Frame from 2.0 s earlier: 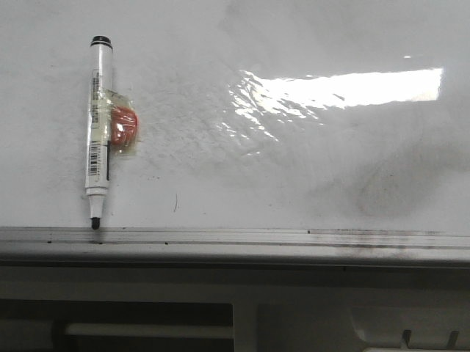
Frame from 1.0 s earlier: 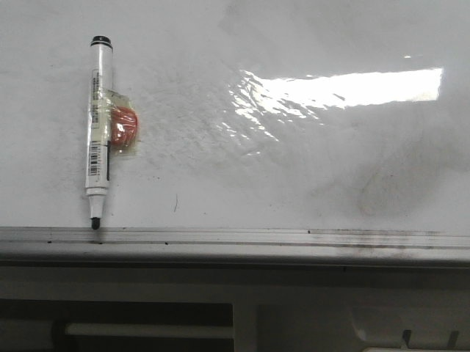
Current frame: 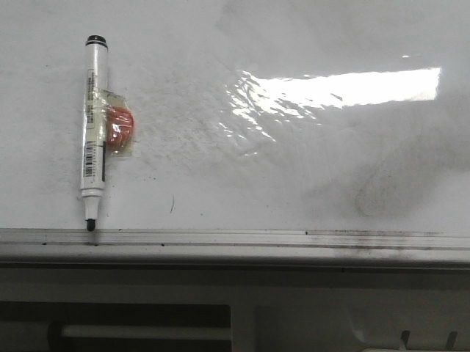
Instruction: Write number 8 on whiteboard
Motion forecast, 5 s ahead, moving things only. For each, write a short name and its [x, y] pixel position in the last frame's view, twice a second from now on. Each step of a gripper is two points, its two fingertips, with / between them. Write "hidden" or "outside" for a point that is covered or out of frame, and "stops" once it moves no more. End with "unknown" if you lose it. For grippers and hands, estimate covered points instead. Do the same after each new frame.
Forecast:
white marker with taped red magnet: [98, 130] [102, 130] [103, 130] [113, 136] [180, 132] [224, 119] [219, 117] [364, 7] hidden hidden [330, 1]
left gripper: outside outside [103, 162]/[90, 158] [120, 189]/[105, 180] [173, 250]/[160, 214] [206, 297]/[192, 235] [204, 308]/[197, 246] [40, 165]/[120, 114] outside outside outside
right gripper: outside outside outside outside [426, 0]/[430, 4] [308, 0]/[301, 18] [126, 50]/[195, 33] outside outside outside outside

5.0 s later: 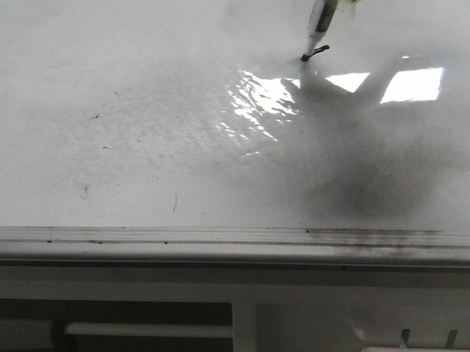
white marker with taped red magnet: [330, 1] [362, 28] [386, 27] [363, 2] [343, 15] [328, 53] [312, 92] [251, 98] [241, 91] [223, 113] [181, 138]
left gripper: outside outside outside outside outside outside [241, 246]/[224, 183] [271, 212]/[239, 161] [269, 200]/[239, 161] [245, 213]/[218, 182] [198, 203]/[180, 187]
right gripper: outside [328, 5]/[375, 11] [358, 13]/[404, 16] outside outside outside [226, 43]/[283, 26] [152, 40]/[218, 29] [142, 40]/[208, 29] outside outside

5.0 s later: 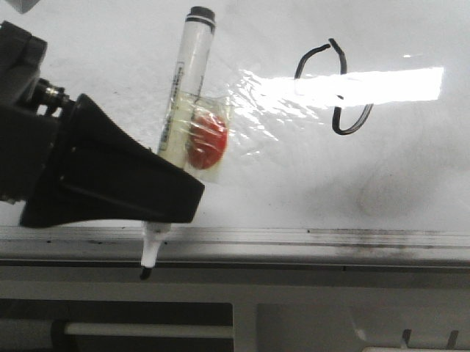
white marker with taped red magnet: [181, 138] [133, 93] [126, 76] [127, 87] [128, 98] [128, 104] stops
left gripper: [198, 203]/[180, 187] [149, 138]/[128, 92] [143, 123]/[131, 73] outside outside outside outside outside outside outside outside

